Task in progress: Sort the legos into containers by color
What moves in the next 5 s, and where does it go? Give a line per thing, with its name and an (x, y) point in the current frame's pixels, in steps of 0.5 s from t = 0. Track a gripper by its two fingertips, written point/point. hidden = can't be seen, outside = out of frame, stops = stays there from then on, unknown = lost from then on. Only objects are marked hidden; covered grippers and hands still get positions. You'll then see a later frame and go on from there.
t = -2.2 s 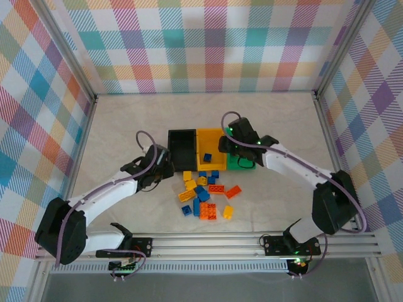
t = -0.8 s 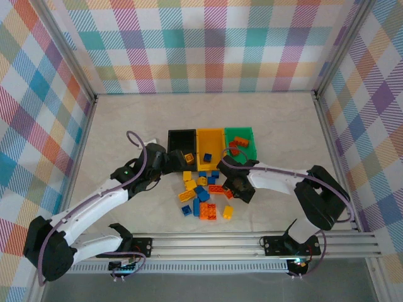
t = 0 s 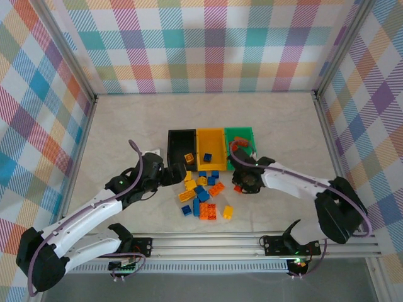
long orange brick: (241, 187) (235, 149) (235, 145) (234, 144) (234, 144) (234, 144) (234, 144) (234, 144) (234, 144) (234, 144) hidden
small blue brick: (186, 210) (186, 210) hidden hidden hidden hidden hidden (215, 160) hidden hidden (215, 160)
small yellow brick: (228, 212) (228, 212) (228, 212) (228, 212) (228, 212) (228, 212) (228, 212) (228, 212) hidden hidden (176, 153)
robot's left gripper: (162, 174)/(183, 170) (169, 188)/(190, 187) (175, 198)/(191, 200) (176, 209)/(190, 213) (172, 207)/(185, 210) (181, 192)/(187, 193) (209, 150)/(215, 151) (205, 142)/(227, 142) (173, 168)/(195, 168) (149, 180)/(172, 178) (136, 188)/(159, 184)
robot's right gripper: (238, 181)/(244, 184) (232, 138)/(245, 143) (226, 151)/(242, 154) (230, 166)/(246, 168) (233, 166)/(249, 169) (235, 168)/(250, 170) (236, 178)/(252, 181) (230, 196)/(246, 199) (222, 211)/(235, 211) (213, 198)/(220, 197) (173, 142)/(180, 142)

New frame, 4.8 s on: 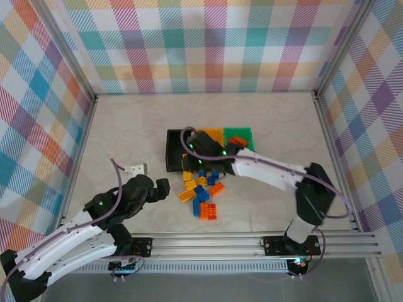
small yellow brick: hidden (176, 153) (187, 150) (188, 150) (188, 150) (188, 150) (188, 150) (188, 150) (188, 150) (188, 150) hidden
long orange brick: (212, 211) (212, 211) (212, 211) hidden (227, 211) (227, 208) hidden (234, 155) stops
robot's left gripper: (141, 185)/(164, 182) (134, 190)/(157, 185) (135, 191)/(158, 187) (135, 192)/(158, 187) (136, 192)/(159, 188) (138, 191)/(161, 187) (147, 191)/(169, 188) (171, 200)/(191, 202) (190, 206)/(200, 209) (190, 205)/(194, 206) (200, 159)/(205, 159)
robot's right gripper: (187, 164)/(194, 164) (172, 145)/(186, 144) (201, 195)/(217, 191) (212, 212)/(224, 210) (220, 209)/(237, 207) (227, 200)/(233, 200) (234, 145)/(240, 147) (227, 141)/(243, 145) (230, 143)/(246, 147) (231, 144)/(247, 148) (238, 165)/(253, 169)

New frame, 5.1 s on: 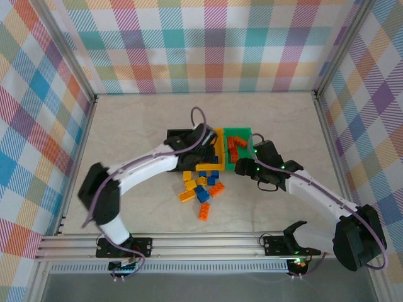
long orange brick: (204, 211) (206, 212) (209, 212) (214, 204) (235, 166) (233, 147) (231, 142) stops
robot's left gripper: (205, 152)/(209, 152) (203, 144)/(220, 145) (159, 140)/(183, 138) (140, 173)/(164, 170) (153, 186)/(175, 184) (162, 190)/(183, 189) (174, 193)/(194, 197) (180, 195)/(191, 198) (172, 194)/(191, 199) (181, 189)/(195, 195) (180, 191)/(187, 193)
robot's right gripper: (238, 168)/(253, 172) (215, 198)/(231, 198) (196, 209)/(214, 207) (210, 211)/(216, 210) (235, 166)/(241, 167) (227, 137)/(242, 141) (232, 141)/(248, 146) (233, 141)/(249, 146) (233, 147)/(249, 152) stops

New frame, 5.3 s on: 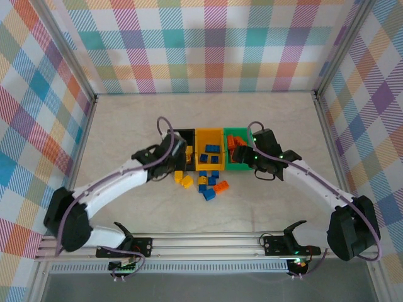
long orange brick: (220, 187) (220, 187) (221, 187) (223, 187) (227, 188) (231, 189) (237, 169) (242, 154) stops
blue brick: (209, 194) (209, 194) (209, 194) (209, 194) (209, 194) (209, 194) (209, 194) (209, 194) (209, 194) (209, 189) (209, 176)
robot's left gripper: (175, 159)/(182, 159) (176, 141)/(194, 139) (172, 148)/(194, 144) (160, 173)/(181, 168) (155, 176)/(176, 171) (154, 177)/(175, 173) (154, 182)/(175, 177) (153, 183)/(174, 179) (150, 186)/(172, 182) stops
robot's right gripper: (236, 155)/(251, 161) (230, 170)/(246, 174) (219, 186)/(236, 187) (233, 189)/(248, 191) (224, 190)/(245, 191) (227, 189)/(240, 188) (229, 136)/(242, 138) (224, 139)/(244, 142) (206, 196)/(224, 190) (203, 195)/(211, 191) (205, 152)/(214, 151)

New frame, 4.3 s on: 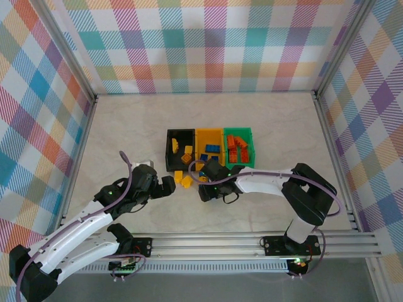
blue brick: (209, 194) (209, 181) (209, 168) (210, 155) hidden (209, 154) stops
small yellow brick: (178, 176) hidden hidden hidden hidden hidden hidden hidden hidden hidden (176, 154)
robot's left gripper: (149, 187)/(171, 182) (149, 187)/(171, 182) (154, 187)/(176, 184) (165, 179)/(186, 181) (169, 173)/(182, 174) (174, 172)/(182, 172) (161, 182)/(176, 182) (163, 184)/(174, 184) (163, 183)/(170, 183) (176, 143)/(183, 142) (166, 127)/(188, 123)
robot's right gripper: (204, 195)/(216, 191) (203, 179)/(211, 177) (199, 146)/(215, 146) (205, 145)/(224, 145) (209, 149)/(227, 149) (209, 148)/(228, 148) (210, 149)/(228, 148) (211, 149)/(229, 149) (212, 151)/(231, 151) (213, 168)/(230, 168) (185, 183)/(200, 176)

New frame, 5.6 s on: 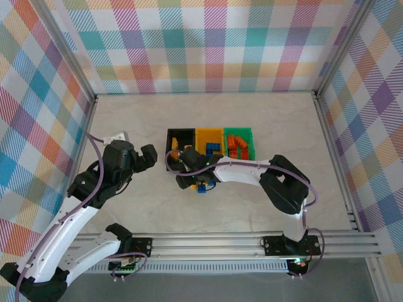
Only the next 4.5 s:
small blue brick: (201, 189) (202, 189) (202, 189) (202, 189) hidden hidden hidden hidden (207, 140) (207, 140)
small yellow brick: (192, 183) (192, 185) hidden (183, 148) (179, 149) (178, 149) (178, 149) hidden (178, 149) (178, 149)
robot's left gripper: (126, 158)/(150, 149) (126, 162)/(149, 154) (128, 171)/(150, 162) (152, 186)/(172, 180) (185, 189)/(205, 191) (192, 188)/(202, 190) (192, 182)/(198, 183) (202, 144)/(213, 143) (186, 137)/(209, 134) (162, 171)/(184, 167)
robot's right gripper: (181, 181)/(193, 175) (185, 183)/(191, 180) (171, 152)/(177, 150) (169, 139)/(185, 137) (198, 149)/(216, 147) (211, 156)/(229, 154) (218, 164)/(236, 164) (222, 182)/(240, 182) (213, 184)/(228, 183) (214, 181)/(223, 182)

